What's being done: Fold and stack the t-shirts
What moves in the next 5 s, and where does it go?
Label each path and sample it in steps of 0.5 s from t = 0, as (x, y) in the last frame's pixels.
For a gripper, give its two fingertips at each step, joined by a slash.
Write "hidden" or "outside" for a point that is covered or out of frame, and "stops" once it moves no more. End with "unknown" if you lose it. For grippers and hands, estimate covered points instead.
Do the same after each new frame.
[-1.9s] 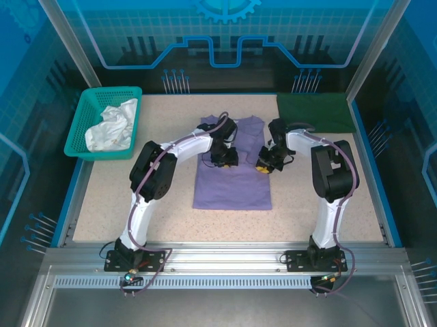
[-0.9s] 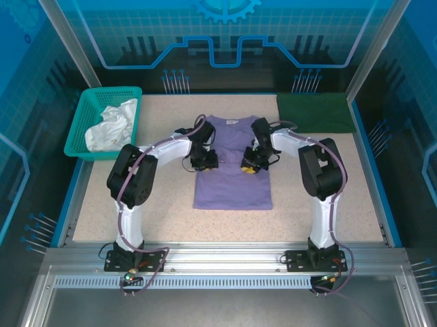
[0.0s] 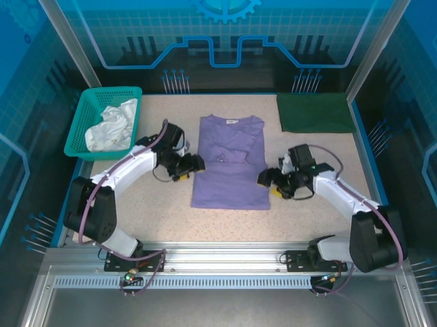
purple t-shirt: (231, 163) (231, 163) (231, 163) (231, 163) (232, 169) (234, 177) (234, 176) (237, 161) (234, 151) (234, 151) (232, 164)
robot's left gripper: (189, 177)/(203, 171) (188, 207)/(199, 201) (191, 211)/(200, 206) (193, 210)/(194, 209) (193, 209)/(193, 209) (185, 220)/(185, 220) (188, 200)/(189, 199) (204, 137)/(204, 137) (192, 126)/(206, 117) (222, 143)/(229, 141) (195, 202)/(202, 200)
robot's right gripper: (258, 183)/(271, 191) (264, 206)/(274, 211) (261, 206)/(269, 210) (266, 209)/(268, 209) (265, 211)/(265, 211) (270, 234)/(270, 234) (272, 213)/(272, 213) (274, 159)/(274, 159) (273, 135)/(281, 144) (243, 156)/(246, 159) (239, 193)/(242, 194)

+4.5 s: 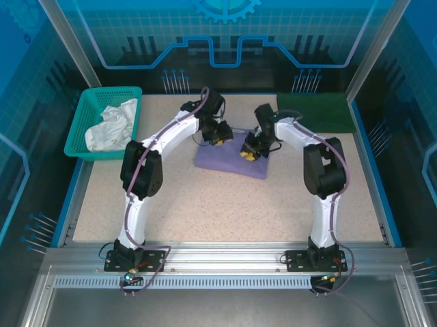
purple t-shirt: (234, 151) (232, 164) (230, 177) (228, 190) (228, 190) (228, 190) (228, 187) (231, 163) (231, 163) (231, 167) (226, 190)
robot's left gripper: (222, 142)/(229, 140) (196, 201)/(202, 199) (181, 178)/(194, 173) (191, 166)/(201, 161) (190, 173)/(200, 168) (195, 172)/(199, 170) (197, 163)/(197, 163) (194, 148)/(202, 144) (190, 143)/(201, 137) (199, 152)/(207, 147) (198, 177)/(201, 175)
robot's right gripper: (243, 155)/(246, 158) (239, 192)/(242, 193) (245, 176)/(257, 180) (258, 157)/(268, 160) (254, 170)/(265, 172) (256, 173)/(262, 174) (260, 166)/(260, 166) (259, 143)/(267, 148) (257, 134)/(270, 142) (252, 144)/(260, 148) (254, 178)/(259, 180)

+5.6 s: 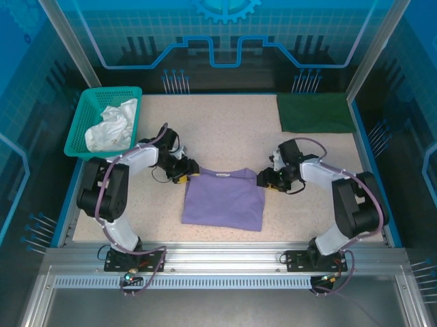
purple t-shirt: (224, 199) (223, 196) (223, 178) (225, 164) (224, 164) (222, 164) (223, 166) (223, 168) (224, 169) (225, 168) (227, 166)
robot's left gripper: (189, 180)/(199, 175) (196, 176)/(197, 176) (185, 156)/(188, 154) (177, 130)/(189, 124) (223, 170)/(229, 168) (214, 180)/(219, 179) (228, 172)/(231, 170) (201, 191)/(207, 189) (184, 165)/(193, 161) (203, 152)/(207, 151) (188, 143)/(201, 137)
robot's right gripper: (258, 184)/(269, 187) (258, 181)/(259, 181) (247, 145)/(247, 145) (250, 130)/(265, 138) (241, 172)/(242, 173) (237, 174)/(240, 175) (237, 179)/(239, 181) (237, 183)/(240, 186) (242, 173)/(247, 177) (246, 148)/(248, 149) (247, 140)/(258, 150)

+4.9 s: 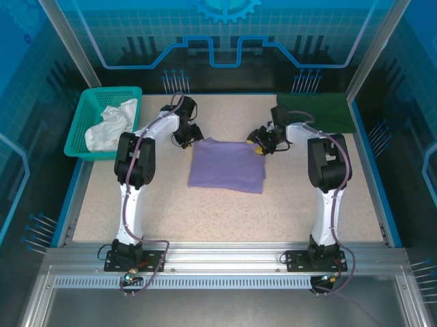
purple t-shirt: (227, 166) (227, 166) (230, 160) (235, 148) (241, 135) (264, 118) (288, 104) (300, 101) (304, 102) (307, 105) (310, 109)
robot's left gripper: (191, 146)/(199, 142) (204, 146)/(225, 140) (188, 177)/(210, 176) (174, 173)/(195, 169) (168, 175)/(190, 170) (160, 175)/(182, 171) (156, 177)/(178, 172) (155, 179)/(177, 175) (155, 181)/(177, 176) stops
robot's right gripper: (248, 142)/(255, 150) (254, 158)/(273, 167) (244, 169)/(263, 173) (249, 172)/(252, 172) (258, 134)/(259, 134) (282, 108)/(284, 108) (295, 91)/(296, 90) (307, 90)/(308, 90) (316, 93)/(317, 93) (321, 100)/(322, 100) (326, 101)/(327, 101)

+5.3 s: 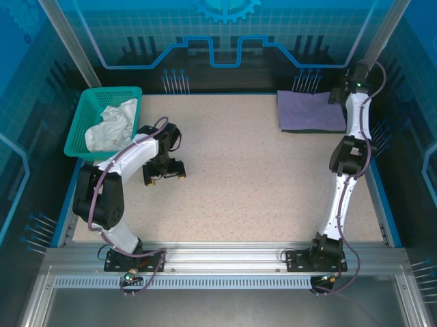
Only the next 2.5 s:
robot's left gripper: (155, 184)/(178, 179) (164, 182)/(189, 180) (146, 157)/(173, 152) (116, 163)/(141, 153) (124, 169)/(147, 163) (137, 157)/(160, 155)
robot's right gripper: (334, 100)/(355, 103) (320, 108)/(342, 117) (264, 94)/(289, 97) (263, 150)/(286, 144) (284, 158)/(308, 155) (279, 159)/(302, 155)

